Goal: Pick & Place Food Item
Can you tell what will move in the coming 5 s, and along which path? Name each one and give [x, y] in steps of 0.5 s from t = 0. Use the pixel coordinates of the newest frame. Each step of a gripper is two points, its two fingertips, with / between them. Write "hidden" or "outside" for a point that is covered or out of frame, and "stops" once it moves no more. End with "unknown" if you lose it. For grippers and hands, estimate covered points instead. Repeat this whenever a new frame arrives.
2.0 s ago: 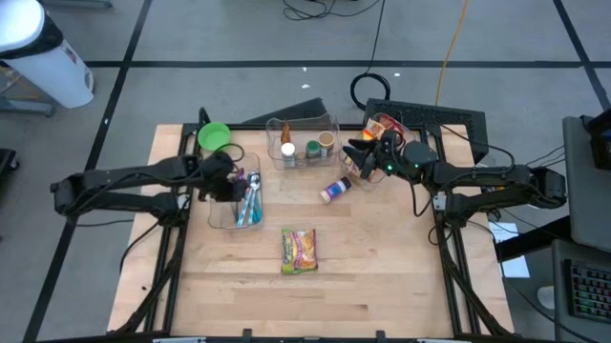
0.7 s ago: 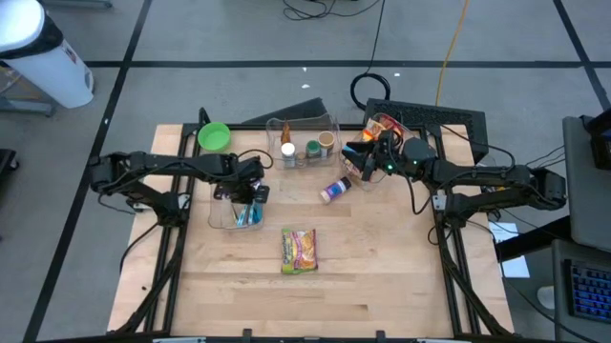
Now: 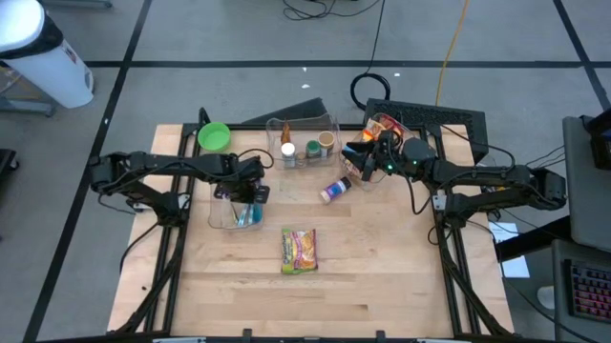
green and pink noodle packet: [299, 251] [299, 251] [299, 251] [299, 251] [299, 251] [299, 251] [299, 251] [299, 251] [300, 248] [312, 207] [307, 205]
robot's left gripper: [249, 203]/[253, 204] [250, 199]/[255, 200] [254, 175]/[257, 178] [283, 183]/[281, 187] [301, 191]/[298, 195] [301, 193]/[294, 199] [299, 190]/[292, 194] [298, 191]/[292, 196] [298, 192]/[291, 196] [299, 191]/[292, 196] [303, 172]/[299, 180]
robot's right gripper: [342, 151]/[346, 144] [342, 151]/[346, 144] [342, 150]/[346, 144] [338, 167]/[340, 160] [328, 179]/[330, 170] [316, 230]/[319, 224] [311, 235]/[316, 230] [311, 234]/[316, 230] [310, 228]/[311, 228] [314, 211]/[314, 211] [318, 207]/[318, 207]

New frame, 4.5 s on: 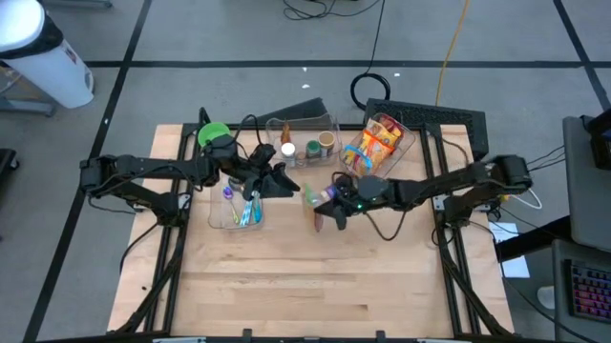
green and pink noodle packet: [312, 207] [307, 205] [302, 204] [302, 202] [302, 201] [303, 200] [304, 200] [304, 199] [303, 197] [301, 195] [297, 193]
robot's left gripper: [299, 191]/[292, 196] [303, 172]/[299, 180] [299, 161]/[296, 170] [301, 169]/[298, 177] [298, 180]/[293, 187] [296, 183]/[294, 186] [295, 182]/[295, 182] stops
robot's right gripper: [314, 211]/[314, 211] [318, 207]/[318, 207] [312, 198]/[312, 198] [310, 195]/[310, 195] [310, 192]/[310, 192] [310, 188]/[310, 188] [310, 188]/[310, 188] [310, 189]/[310, 189] [310, 189]/[310, 189] [309, 189]/[309, 185] [309, 179]/[309, 169]

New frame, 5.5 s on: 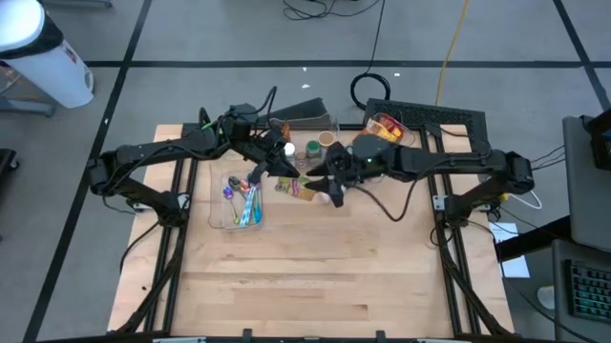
green and pink noodle packet: [297, 188] [297, 187] [307, 186] [317, 185] [327, 183] [337, 173] [347, 163] [341, 172] [335, 181] [332, 184] [329, 184]
robot's left gripper: [298, 176]/[298, 176] [299, 175]/[299, 175] [301, 170]/[301, 170] [305, 158]/[304, 161] [307, 154]/[302, 162] [307, 153]/[302, 161] [306, 157]/[302, 166] [311, 162]/[306, 172] [315, 162]/[312, 172] [318, 164]/[314, 175] [318, 166]/[315, 176]
robot's right gripper: [306, 185]/[307, 175] [304, 180]/[305, 174] [304, 177]/[304, 177] [306, 177]/[306, 177] [336, 176]/[336, 176] [351, 153]/[351, 153] [352, 158]/[352, 158] [347, 171]/[347, 171] [342, 174]/[342, 174] [338, 175]/[338, 175] [334, 175]/[334, 175]

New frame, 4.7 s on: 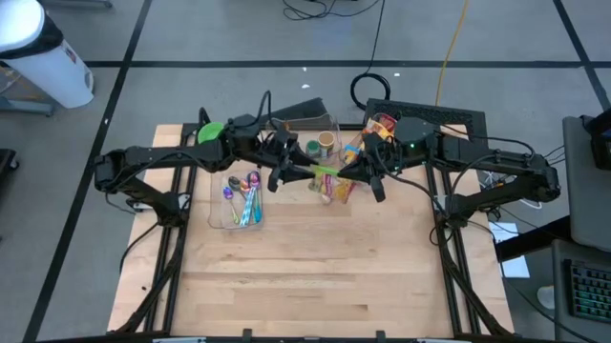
green and pink noodle packet: [331, 184] [327, 183] [323, 183] [323, 180] [322, 176] [318, 171] [318, 167] [319, 163] [320, 159] [328, 157] [363, 160]
robot's left gripper: [318, 166]/[315, 176] [318, 168]/[315, 176] [316, 173]/[316, 173] [317, 169]/[317, 169] [317, 165]/[317, 165] [318, 160]/[318, 160] [319, 160]/[319, 160] [319, 157]/[319, 157] [320, 155]/[320, 156] [317, 152]/[316, 153] [317, 153]/[315, 160]
robot's right gripper: [338, 175]/[338, 175] [332, 176]/[332, 176] [330, 170]/[330, 169] [333, 134]/[333, 128] [317, 150]/[317, 141] [320, 170]/[320, 160] [324, 161]/[324, 151] [327, 167]/[326, 158] [327, 163]/[327, 163] [338, 152]/[338, 152] [373, 148]/[373, 148]

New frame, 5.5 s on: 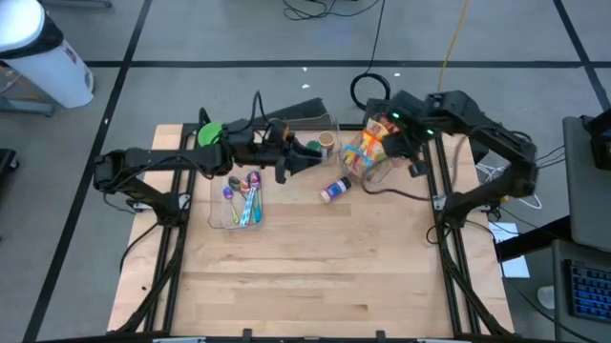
robot's left gripper: [322, 155]/[320, 161] [324, 164]/[324, 170] [325, 168]/[324, 175] [323, 162]/[322, 168] [323, 162]/[322, 169] [323, 164]/[322, 170] [323, 164]/[322, 170] [323, 163]/[322, 170] [317, 144]/[314, 150] [312, 124]/[309, 130] [314, 148]/[309, 156]
robot's right gripper: [392, 155]/[392, 155] [404, 165]/[404, 165] [390, 153]/[390, 153] [390, 151]/[390, 151] [385, 151]/[385, 151] [394, 165]/[394, 165] [390, 159]/[390, 159] [392, 162]/[388, 154] [375, 150]/[376, 137] [344, 135]/[348, 124] [336, 142]/[335, 134]

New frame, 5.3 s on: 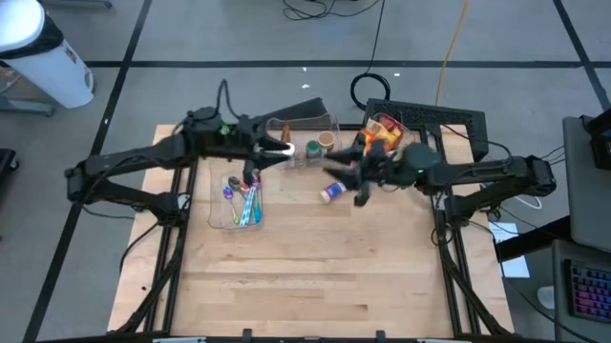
purple-labeled spice bottle: [335, 190] [335, 190] [335, 190] [335, 190] hidden hidden [335, 191] [331, 194] [327, 191] [332, 174] [330, 175]
robot's left gripper: [294, 149]/[292, 158] [273, 163]/[273, 171] [290, 166]/[291, 174] [293, 166]/[294, 174] [293, 172]/[293, 179] [293, 173]/[293, 180] [293, 173]/[293, 180] [293, 173]/[293, 180] [293, 173]/[293, 180] [302, 173]/[303, 182] [308, 170]/[311, 186]
robot's right gripper: [325, 165]/[325, 154] [322, 195]/[322, 183] [325, 192]/[324, 178] [330, 203]/[324, 189] [334, 200]/[328, 187] [342, 193]/[337, 180] [345, 195]/[340, 183] [338, 201]/[334, 191] [332, 197]/[329, 185] [335, 183]/[334, 170] [334, 185]/[334, 172]

